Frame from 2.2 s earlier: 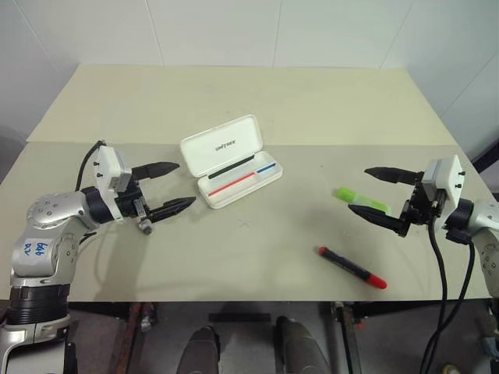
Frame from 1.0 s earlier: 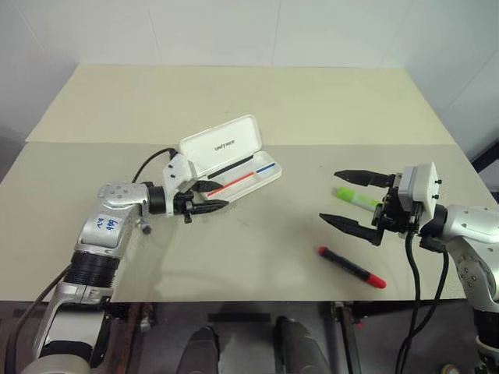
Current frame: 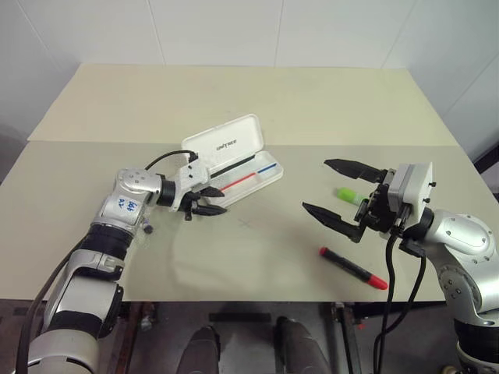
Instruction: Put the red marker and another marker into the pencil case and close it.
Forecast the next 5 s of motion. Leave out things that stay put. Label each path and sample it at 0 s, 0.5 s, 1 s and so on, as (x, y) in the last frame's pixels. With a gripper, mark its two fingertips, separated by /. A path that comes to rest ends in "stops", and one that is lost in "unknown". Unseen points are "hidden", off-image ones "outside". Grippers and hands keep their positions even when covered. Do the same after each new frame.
white pencil case: (232, 162) (246, 168) (259, 178) (259, 193) (255, 201) (256, 201) (256, 201) (254, 200) (252, 199) stops
red and black marker: (354, 269) (354, 269) (354, 270) (354, 270) (354, 270) (355, 271) (355, 267) (355, 260) (354, 253) (359, 233) (300, 218)
left gripper: (225, 195)/(227, 210) (230, 203)/(233, 213) (236, 210)/(237, 215) (232, 226)/(233, 232) (232, 227)/(233, 243) (221, 201)/(223, 233) (210, 190)/(210, 230) (208, 197)/(204, 239) (207, 201)/(198, 245) (196, 192)/(193, 235) (188, 192)/(189, 234)
right gripper: (324, 161)/(302, 203) (325, 150)/(301, 194) (324, 147)/(300, 191) (323, 148)/(300, 191) (322, 151)/(301, 193) (337, 169)/(316, 206) (350, 199)/(333, 227) (356, 229)/(344, 248) (361, 251)/(353, 263) (363, 232)/(359, 242) (307, 216)/(303, 226)

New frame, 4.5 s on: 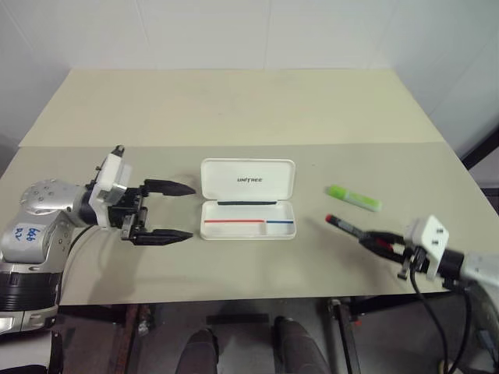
red and black marker: (359, 233) (300, 218) (252, 208) (249, 213) (250, 213) (251, 211) (246, 210) stops
green highlighter: (355, 199) (355, 199) (355, 199) (354, 199) hidden (357, 199) (350, 197) (347, 196) (327, 193) (285, 198) (236, 218)
left gripper: (196, 192)/(193, 235) (188, 192)/(189, 234) (184, 193)/(188, 233) (190, 192)/(194, 233) (197, 191)/(201, 232) (207, 190)/(210, 231) (216, 186)/(218, 228) (216, 184)/(218, 226) (207, 186)/(209, 228) (186, 196)/(189, 236) (177, 205)/(180, 246)
right gripper: (363, 232)/(359, 242) (307, 216)/(303, 226) (261, 203)/(258, 215) (251, 194)/(248, 216) (273, 167)/(266, 204) (341, 162)/(328, 195) (369, 178)/(355, 201) (360, 190)/(351, 204) (339, 191)/(332, 205) (299, 195)/(295, 212) (249, 212)/(246, 229)

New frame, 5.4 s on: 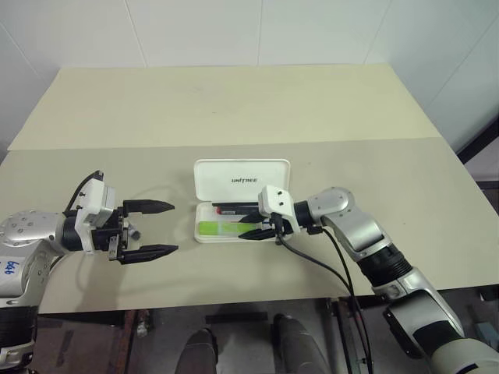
white pencil case: (243, 200) (243, 201) (244, 201) (246, 201) (251, 200) (254, 200) stops
red and black marker: (246, 210) (246, 216) (247, 217) (249, 213) (254, 211) (257, 211) stops
green highlighter: (228, 228) (226, 230) (230, 231) (232, 230) (236, 229) (239, 228) stops
small grey eraser: (133, 231) (133, 231) (133, 230) (135, 229) (140, 227) (143, 225) (145, 223) (160, 222) (204, 219) (248, 217) (276, 223)
left gripper: (175, 207)/(179, 247) (175, 205)/(179, 245) (172, 198)/(181, 235) (146, 189)/(178, 206) (112, 213)/(154, 213) (125, 219)/(156, 215) (136, 219)/(153, 215) (158, 217)/(164, 218) (205, 215)/(210, 221) (252, 213)/(255, 223) (279, 218)/(282, 230)
right gripper: (239, 221)/(238, 237) (235, 216)/(233, 236) (234, 190)/(234, 228) (279, 181)/(275, 221) (306, 169)/(300, 206) (311, 164)/(305, 204) (310, 158)/(304, 202) (318, 155)/(310, 198) (337, 158)/(324, 200) (356, 161)/(338, 201) (361, 177)/(342, 217)

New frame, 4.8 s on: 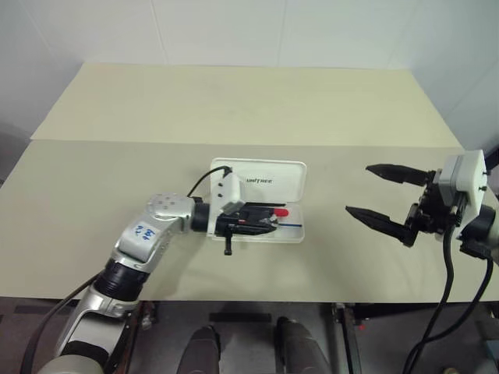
white pencil case: (257, 200) (256, 200) (257, 200) (257, 200) (255, 200) (255, 200) (255, 200) (255, 200) (258, 201) (257, 217) (257, 219)
small grey eraser: (270, 221) (284, 226) (291, 227) (291, 227) (290, 227) (290, 228) (290, 228) (290, 228) (292, 229) (292, 229) hidden
left gripper: (274, 216)/(277, 228) (286, 222)/(290, 233) (293, 222)/(297, 233) (297, 215)/(302, 231) (302, 203)/(307, 235) (242, 187)/(250, 222) (208, 180)/(211, 193) (183, 145)/(186, 149) (214, 158)/(215, 163) (223, 181)/(224, 185) (238, 194)/(239, 199)
right gripper: (366, 168)/(345, 207) (355, 190)/(338, 231) (349, 196)/(333, 236) (347, 193)/(329, 234) (342, 193)/(325, 233) (339, 188)/(324, 228) (335, 187)/(323, 227) (337, 185)/(326, 224) (338, 185)/(326, 224) (336, 185)/(323, 224) (333, 183)/(318, 222)

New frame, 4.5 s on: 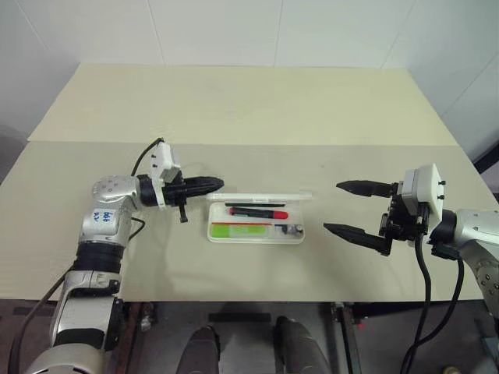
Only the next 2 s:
left gripper: (223, 181)/(224, 185) (238, 194)/(239, 199) (253, 208)/(254, 212) (232, 190)/(238, 201) (178, 164)/(196, 194)
right gripper: (336, 185)/(323, 224) (333, 183)/(318, 222) (330, 182)/(314, 220) (331, 178)/(315, 215) (339, 168)/(324, 202)

